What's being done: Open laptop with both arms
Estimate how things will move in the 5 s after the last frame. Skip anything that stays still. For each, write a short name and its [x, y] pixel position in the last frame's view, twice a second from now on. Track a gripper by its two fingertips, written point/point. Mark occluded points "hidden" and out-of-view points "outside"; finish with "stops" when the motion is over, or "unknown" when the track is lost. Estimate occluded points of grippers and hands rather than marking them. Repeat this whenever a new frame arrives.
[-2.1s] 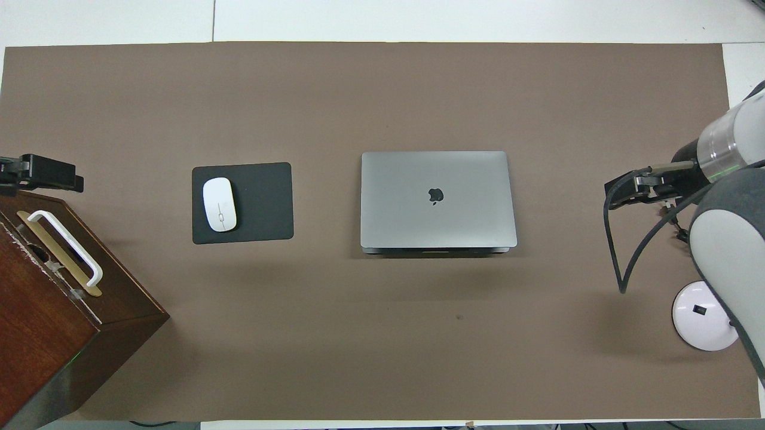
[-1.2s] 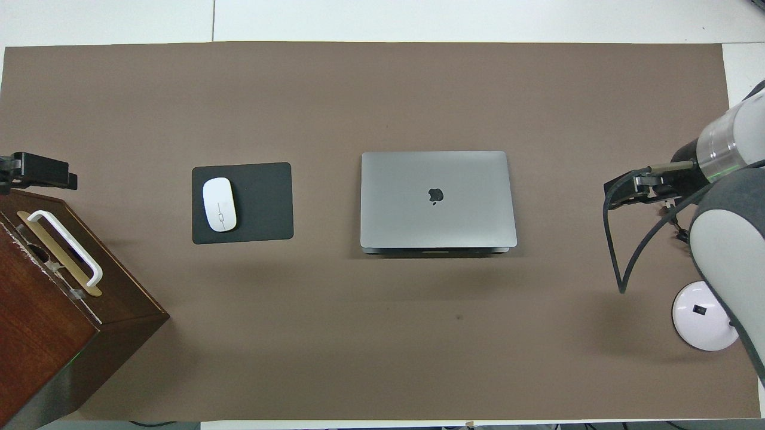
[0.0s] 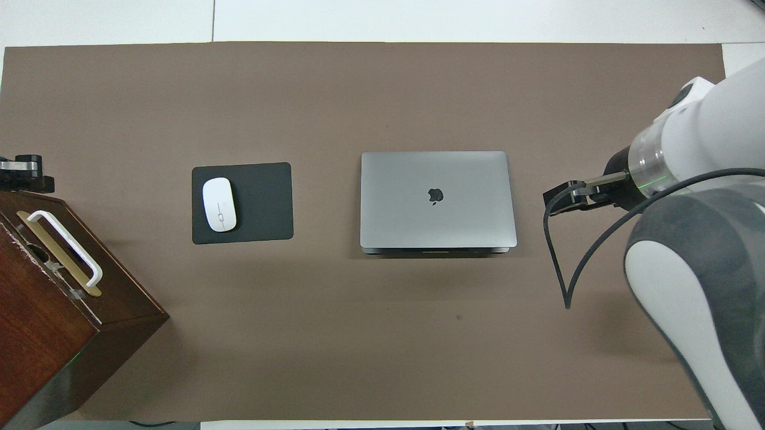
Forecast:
robot's left gripper: [48, 185]/[48, 185] [119, 172]/[119, 172] [206, 193]/[206, 193] [248, 231]/[247, 231] [293, 243]/[292, 243] [333, 255]/[333, 255] [358, 272]/[358, 272] [368, 259]/[368, 258] [371, 251]/[371, 250] [372, 246]/[372, 246] [374, 245]/[373, 244]
robot's right gripper: [590, 202]/[532, 213] [533, 218]/[482, 235] [501, 231]/[457, 255] [484, 234]/[450, 264] [482, 235]/[452, 268] [480, 236]/[452, 269] [476, 233]/[449, 266] stops

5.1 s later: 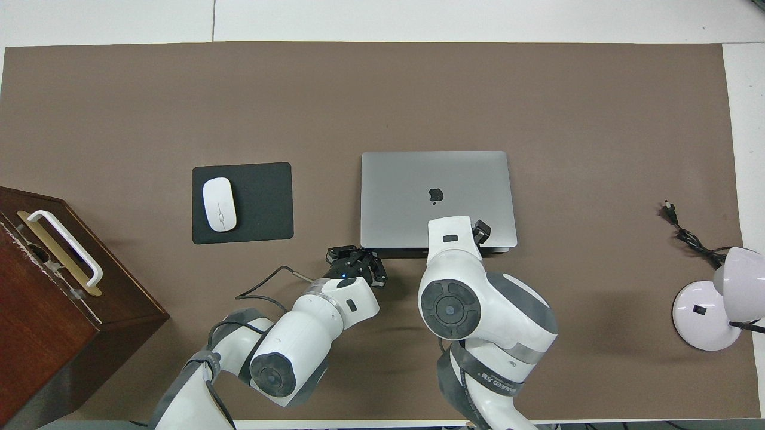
silver laptop: [438, 202] [438, 202] [438, 202] [438, 202] [438, 202] [438, 202] [439, 202] [438, 201] [438, 197] [438, 188] [438, 182]
robot's right gripper: [473, 232]/[446, 266] [472, 232]/[445, 265] [471, 230]/[445, 264] [470, 217]/[445, 251] [465, 207]/[440, 242] [467, 193]/[440, 228] [477, 164]/[445, 200] [496, 139]/[461, 176] [510, 111]/[472, 149] [519, 90]/[478, 127] [521, 86]/[481, 121]

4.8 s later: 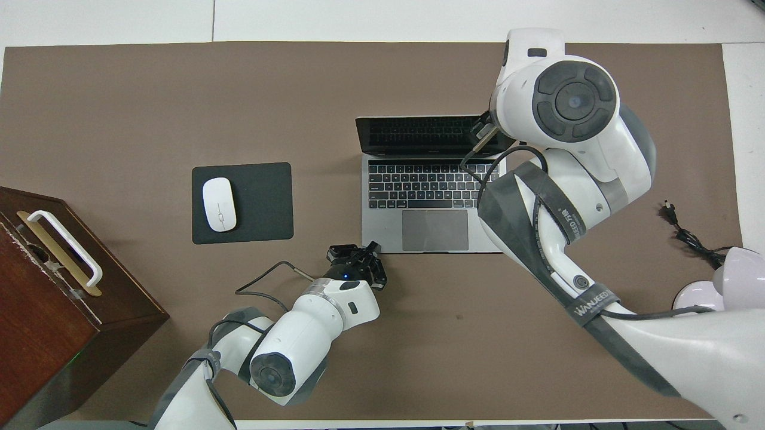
robot's left gripper: [374, 244]/[374, 244] [374, 244]/[374, 244] [373, 243]/[373, 243] [365, 230]/[364, 230] [355, 219]/[355, 219] [325, 212]/[325, 212] [283, 205]/[246, 199] [217, 208]/[165, 207] [133, 206]/[74, 212] [79, 204]/[14, 216] [42, 193]/outside
robot's right gripper: [521, 87]/[480, 123] [517, 95]/[476, 128] [530, 115]/[484, 146] [593, 152]/[538, 174] [658, 184]/[595, 193] [669, 200]/[604, 204] [682, 214]/[617, 214] [681, 208]/[616, 207] [676, 198]/[615, 194] stops

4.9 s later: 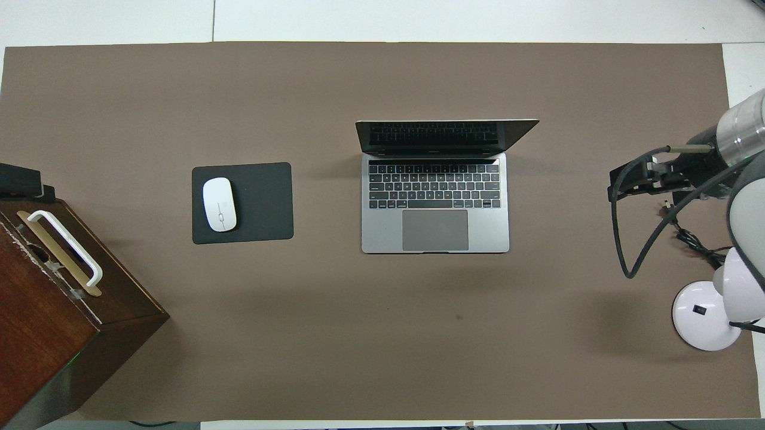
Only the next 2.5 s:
robot's left gripper: [40, 193]/outside [50, 195]/outside [56, 194]/outside [67, 194]/outside stops

